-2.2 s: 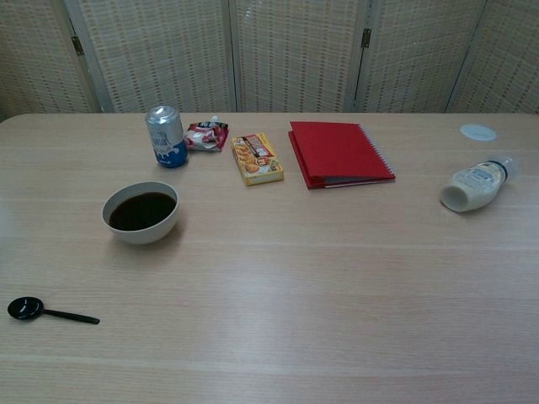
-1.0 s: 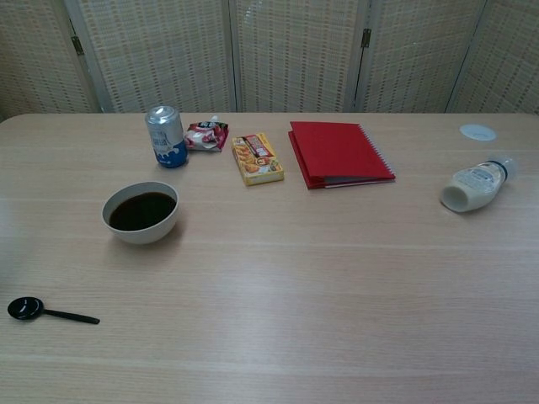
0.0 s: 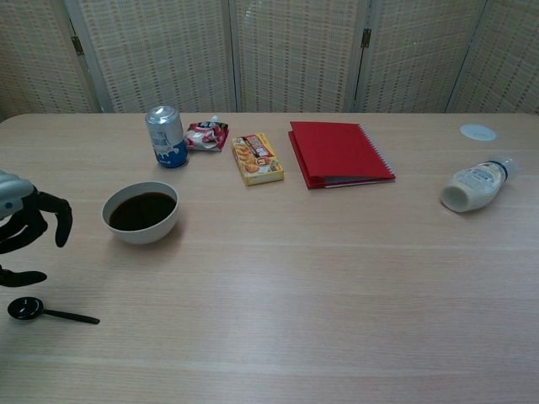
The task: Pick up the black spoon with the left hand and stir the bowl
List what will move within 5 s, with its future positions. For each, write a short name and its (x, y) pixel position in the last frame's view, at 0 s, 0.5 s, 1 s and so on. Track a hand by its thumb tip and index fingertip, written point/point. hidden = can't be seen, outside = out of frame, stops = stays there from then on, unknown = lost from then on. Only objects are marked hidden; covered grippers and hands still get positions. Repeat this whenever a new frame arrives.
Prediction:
black spoon: (49, 311) (49, 311) (49, 311) (49, 311) (49, 311) (49, 311) (51, 309) (53, 306) (51, 296) (68, 252) (127, 189)
left robot hand: (45, 277)/(61, 245) (61, 305)/(77, 276) (72, 318)/(86, 297) (79, 321)/(88, 306) (86, 322)/(93, 309) (83, 326)/(90, 313) (86, 321)/(89, 315) (87, 319)/(90, 313) (84, 308)/(87, 302) (97, 251)/(101, 245) (149, 171)/(153, 166)

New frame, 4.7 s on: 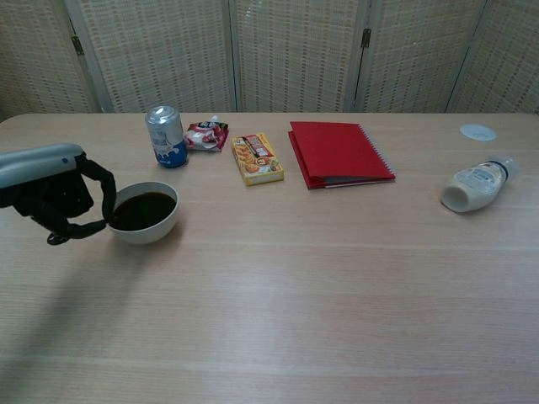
black spoon: (77, 231) (147, 177) (164, 186) (164, 193) (141, 199) (162, 203) (154, 199) (148, 208) (167, 199) (143, 197) (155, 205)
left robot hand: (104, 224)/(108, 219) (167, 157)/(170, 151) (183, 169)/(184, 163) (182, 180)/(183, 174) (160, 189)/(160, 183) (179, 191)/(180, 185) (173, 187)/(173, 181) (168, 197)/(168, 191) (185, 187)/(186, 181) (162, 186)/(163, 180) (174, 193)/(175, 187)

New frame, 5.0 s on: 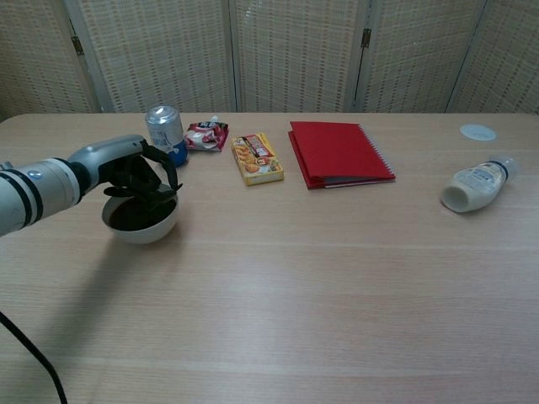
black spoon: (155, 205) (156, 196) (154, 205) (158, 201) (150, 200) (163, 205) (149, 197) (155, 200) (154, 200) (146, 203) (168, 207)
left robot hand: (174, 193)/(175, 187) (175, 183)/(175, 178) (174, 193)/(175, 187) (178, 189)/(178, 183) (169, 189)/(169, 183) (182, 193)/(182, 187) (168, 186)/(168, 180) (174, 188)/(174, 182) (173, 188)/(174, 182) (165, 192)/(166, 186) (188, 195)/(188, 189)

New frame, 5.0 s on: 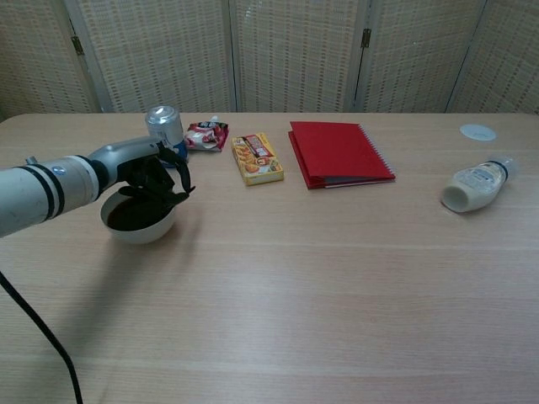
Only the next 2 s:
black spoon: (168, 207) (147, 196) (152, 216) stops
left robot hand: (188, 195)/(188, 189) (166, 184)/(166, 178) (146, 183)/(156, 140) (30, 151)/(40, 112) outside

